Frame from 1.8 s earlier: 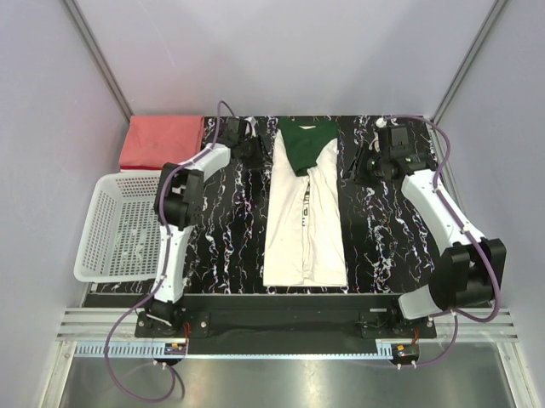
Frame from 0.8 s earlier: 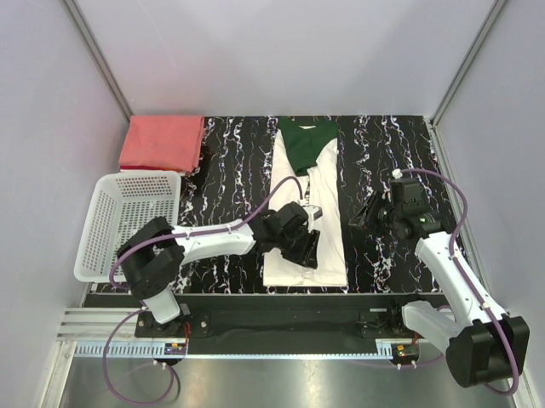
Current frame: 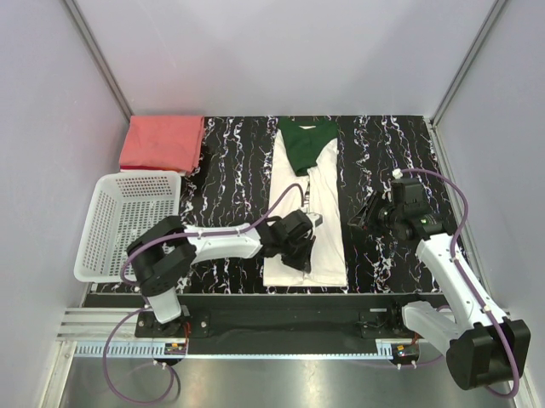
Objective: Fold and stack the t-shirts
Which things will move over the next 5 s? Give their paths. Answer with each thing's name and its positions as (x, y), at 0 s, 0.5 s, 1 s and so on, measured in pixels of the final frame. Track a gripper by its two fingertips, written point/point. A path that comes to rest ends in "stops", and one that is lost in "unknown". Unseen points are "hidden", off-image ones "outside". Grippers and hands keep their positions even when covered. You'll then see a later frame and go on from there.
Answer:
robot's left gripper: (310, 270)/(310, 270) (302, 276)/(302, 276) (297, 269)/(305, 271) (312, 275)/(316, 276) (305, 283)/(310, 285) (293, 268)/(301, 271) (249, 281)/(260, 282) (257, 280)/(264, 280) (261, 281)/(261, 281) stops
robot's right gripper: (350, 222)/(356, 225) (347, 226)/(353, 229) (346, 229)/(351, 232) (336, 272)/(336, 272) (332, 287)/(332, 287) (331, 274)/(333, 275) (342, 280)/(348, 283) (341, 279)/(347, 283) (337, 279)/(344, 283) stops

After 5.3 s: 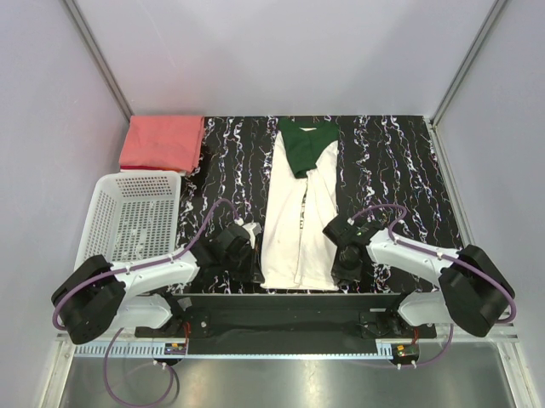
white and green t-shirt: (303, 208) (303, 204) (306, 186) (307, 175) (307, 170) (307, 168) (307, 170) (307, 174) (307, 177) (306, 190) (305, 201)
robot's left gripper: (264, 280)/(264, 280) (273, 265)/(273, 265) (283, 219)/(283, 219) (278, 181)/(278, 181) (277, 165)/(277, 165) (268, 161)/(275, 158) (266, 191)/(276, 189) (271, 205)/(276, 204) (273, 216)/(273, 216) (260, 235)/(269, 234) (269, 194)/(277, 193)
robot's right gripper: (337, 283)/(337, 283) (333, 268)/(333, 268) (343, 223)/(343, 223) (341, 183)/(341, 183) (339, 159)/(339, 159) (336, 154)/(346, 155) (337, 179)/(350, 181) (334, 204)/(346, 207) (339, 224)/(339, 224) (340, 238)/(347, 241) (337, 200)/(347, 202)

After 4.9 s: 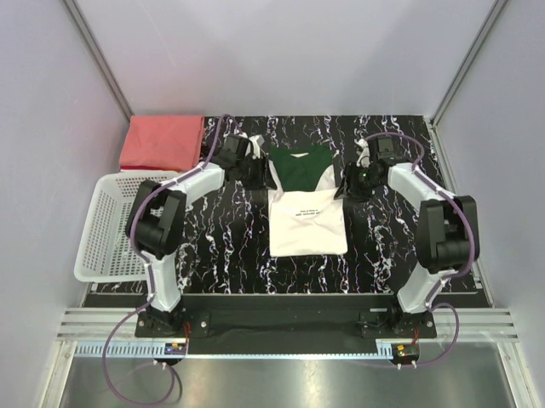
robot's left gripper: (268, 189)/(276, 188) (272, 196)/(280, 196) (277, 193)/(277, 193) (270, 192)/(270, 192) (269, 189)/(275, 188) (272, 172)/(280, 171) (290, 206)/(297, 205) (274, 198)/(281, 198) (264, 218)/(272, 217) (266, 222)/(275, 222) (264, 232)/(274, 232)
robot's right gripper: (336, 198)/(346, 201) (334, 193)/(340, 193) (332, 191)/(332, 191) (330, 189)/(330, 189) (329, 184)/(331, 185) (337, 167)/(337, 167) (327, 192)/(327, 192) (326, 178)/(326, 178) (300, 198)/(300, 198) (304, 194)/(304, 194) (310, 218)/(310, 219)

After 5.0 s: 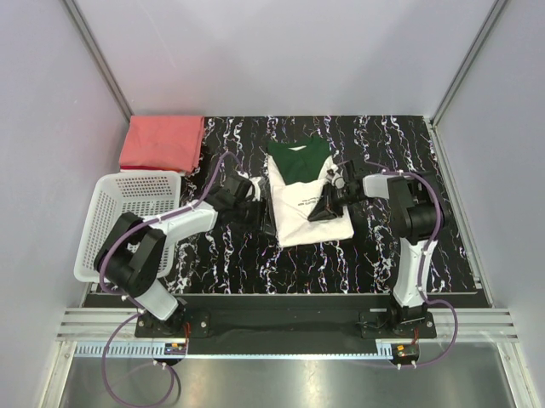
white and green t-shirt: (307, 193) (307, 193) (307, 193) (307, 193) (308, 196) (308, 197) (308, 198) (309, 200) (310, 202) (309, 193) (306, 175)
robot's left gripper: (264, 232)/(274, 232) (263, 244)/(276, 243) (275, 242)/(285, 241) (279, 243)/(279, 243) (263, 236)/(275, 236) (266, 248)/(277, 245) (271, 250)/(278, 249) (274, 251)/(274, 251) (275, 250)/(275, 250) (280, 198)/(280, 198) (273, 146)/(273, 146)
robot's right gripper: (310, 218)/(310, 219) (334, 208)/(341, 214) (347, 230)/(357, 237) (351, 240)/(351, 240) (346, 249)/(346, 249) (344, 249)/(344, 249) (344, 251)/(344, 251) (345, 251)/(345, 251) (350, 254)/(350, 254) (351, 201)/(351, 201) (337, 147)/(337, 147)

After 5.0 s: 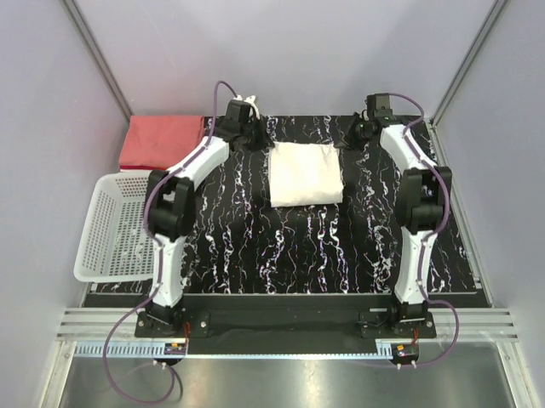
robot's left gripper: (273, 145)/(273, 145) (277, 134)/(282, 132) (282, 150)/(287, 149) (285, 173)/(290, 172) (319, 165)/(323, 165) (309, 172)/(314, 171) (299, 178)/(304, 177) (272, 168)/(282, 167) (272, 175)/(282, 172) (276, 171)/(285, 167) (281, 171)/(288, 167)
robot's right gripper: (336, 146)/(336, 146) (338, 128)/(348, 136) (337, 150)/(337, 150) (338, 169)/(338, 169) (337, 166)/(337, 167) (336, 181)/(337, 182) (330, 193)/(330, 194) (335, 182)/(338, 185) (339, 190)/(342, 192) (341, 175)/(348, 181) (341, 172)/(348, 179)

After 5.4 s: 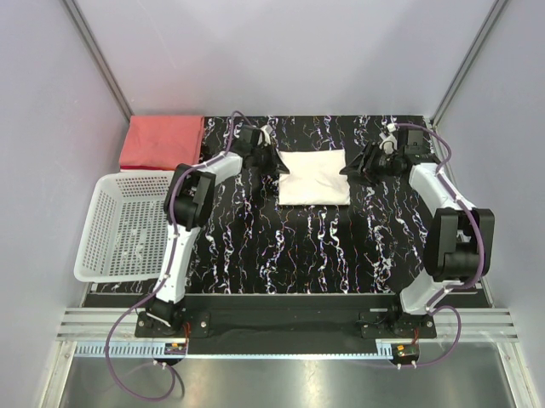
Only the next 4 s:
white and green t-shirt: (314, 178) (281, 173) (248, 168) (206, 141) (178, 133) (164, 139) (160, 144) stops
robot's left gripper: (288, 172)/(288, 172) (270, 160)/(270, 160) (234, 151)/(234, 151) (192, 108)/(192, 108) (162, 107)/(162, 107) (136, 120)/(137, 120) (129, 118)/(158, 117) (238, 144)/(260, 151) (234, 181)/(253, 191)
robot's right gripper: (341, 173)/(348, 179) (342, 171)/(348, 178) (341, 168)/(347, 175) (341, 166)/(347, 173) (341, 165)/(347, 171) (341, 163)/(347, 170) (340, 162)/(348, 170) (346, 149)/(360, 162) (356, 163)/(372, 171)

